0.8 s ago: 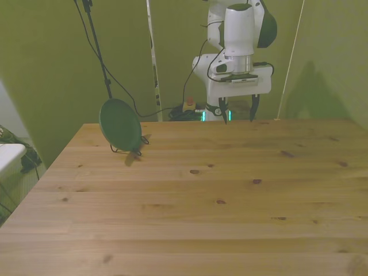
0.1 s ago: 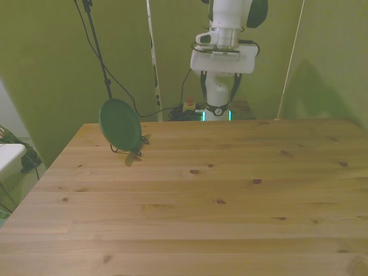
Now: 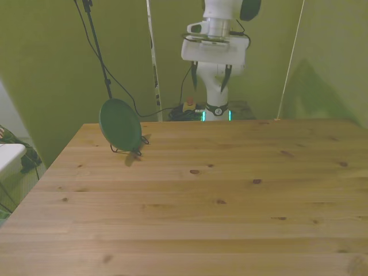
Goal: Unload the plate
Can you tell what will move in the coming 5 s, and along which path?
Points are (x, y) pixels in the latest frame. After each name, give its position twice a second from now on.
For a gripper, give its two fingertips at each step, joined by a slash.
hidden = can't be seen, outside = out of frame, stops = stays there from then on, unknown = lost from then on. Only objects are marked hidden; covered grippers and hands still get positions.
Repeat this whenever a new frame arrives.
green plate: (120, 125) (120, 125) (120, 125) (120, 125) (120, 125) (120, 125) (120, 125) (121, 125) (125, 123) (128, 120) (133, 113)
black wire plate stand: (126, 137) (126, 137) (126, 137) (126, 137) (126, 137) (126, 137) (126, 137) (127, 137) (132, 137) (136, 136) (137, 136)
gripper: (194, 86)/(217, 89) (145, 74)/(167, 79) (130, 82)/(153, 88) (109, 76)/(129, 84) (98, 91)/(118, 100) (100, 98)/(121, 107) (101, 100)/(122, 108) (106, 102)/(118, 107) (110, 103)/(113, 104) (111, 102)/(111, 102) (107, 90)/(107, 90)

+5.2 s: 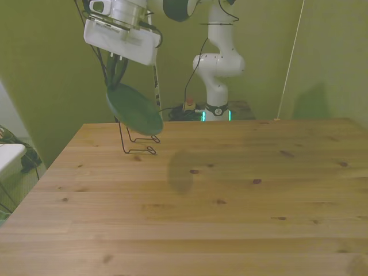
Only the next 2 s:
green plate: (135, 109) (178, 151) (202, 186) (200, 189) (200, 190)
gripper: (113, 88)/(113, 88) (152, 133)/(152, 133) (171, 173)/(171, 173) (169, 182)/(169, 182) (167, 178)/(167, 178)

